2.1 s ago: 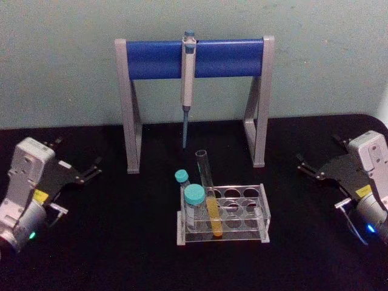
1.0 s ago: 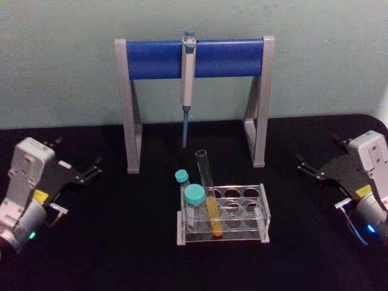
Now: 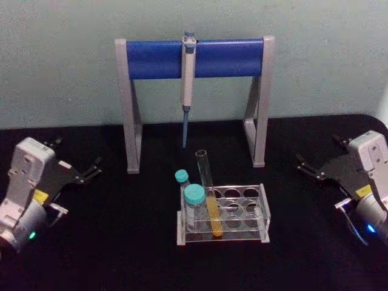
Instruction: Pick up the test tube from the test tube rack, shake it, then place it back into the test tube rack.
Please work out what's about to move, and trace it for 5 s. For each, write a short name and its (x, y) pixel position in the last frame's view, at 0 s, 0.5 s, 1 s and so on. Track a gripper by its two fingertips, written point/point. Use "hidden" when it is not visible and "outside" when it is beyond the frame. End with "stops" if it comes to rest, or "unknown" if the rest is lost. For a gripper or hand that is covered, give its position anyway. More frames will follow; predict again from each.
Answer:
robot's right gripper: (301, 155)/(335, 136) (300, 158)/(334, 139) (283, 171)/(312, 149) (247, 189)/(268, 162) (219, 193)/(237, 166) (209, 189)/(227, 163) (202, 186)/(220, 162) (199, 187)/(217, 162) (200, 185)/(216, 163) (204, 179)/(212, 168) (207, 176)/(211, 171)

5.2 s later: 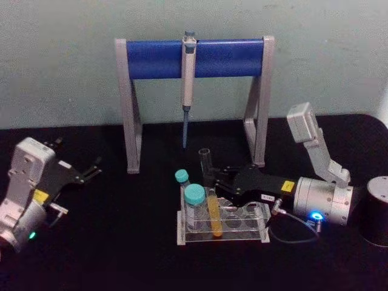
glass test tube with orange liquid: (211, 192) (210, 190) (210, 185) (213, 174) (222, 155) (231, 136) (236, 130) (236, 145) (240, 140) (245, 130) (244, 126)
robot's right gripper: (207, 176)/(212, 171) (207, 176)/(211, 170) (207, 171)/(211, 165) (212, 162)/(216, 155) (228, 124)/(234, 118) (238, 109)/(244, 103) (241, 109)/(247, 103) (248, 129)/(252, 122) (223, 114)/(228, 107) (232, 97)/(238, 91) (249, 113)/(254, 107)

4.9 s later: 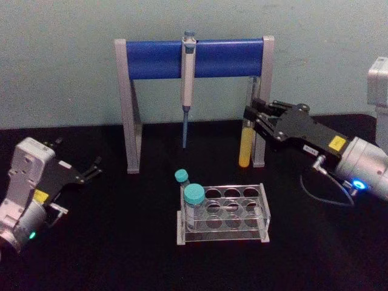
glass test tube with orange liquid: (249, 121) (225, 129) (215, 117) (228, 114) (230, 115) (224, 114) (222, 113) (227, 112) (224, 124) (221, 150) (220, 171)
robot's right gripper: (250, 108)/(256, 102) (219, 119)/(224, 112) (217, 99)/(223, 93) (227, 98)/(233, 92) (244, 114)/(250, 107) (220, 110)/(225, 104) (226, 96)/(232, 90) (228, 97)/(234, 91) (226, 104)/(232, 98) (223, 139)/(228, 131) (221, 160)/(224, 152)

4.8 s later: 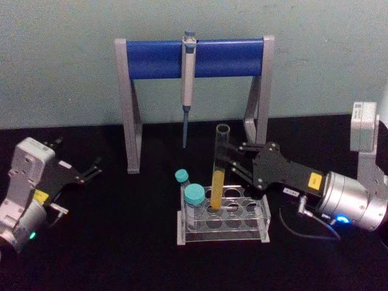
glass test tube with orange liquid: (219, 167) (220, 176) (220, 178) (218, 180) (217, 184) (217, 190) (217, 195) (217, 195) (209, 193) stops
robot's right gripper: (221, 154)/(225, 146) (222, 165)/(225, 157) (222, 168)/(226, 160) (219, 167)/(223, 159) (217, 173)/(221, 165) (218, 179)/(221, 171) (217, 185)/(220, 177) (216, 185)/(220, 178) (213, 190)/(221, 175) (209, 197)/(225, 168) (211, 181)/(229, 148)

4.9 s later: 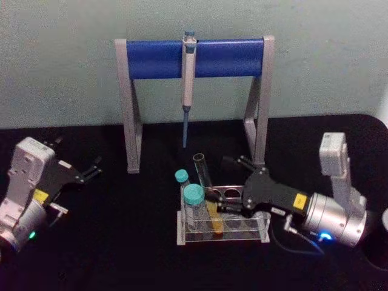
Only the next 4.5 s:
robot's right gripper: (208, 190)/(226, 157) (255, 133)/(287, 115) (270, 156)/(304, 146) (273, 171)/(306, 162) stops

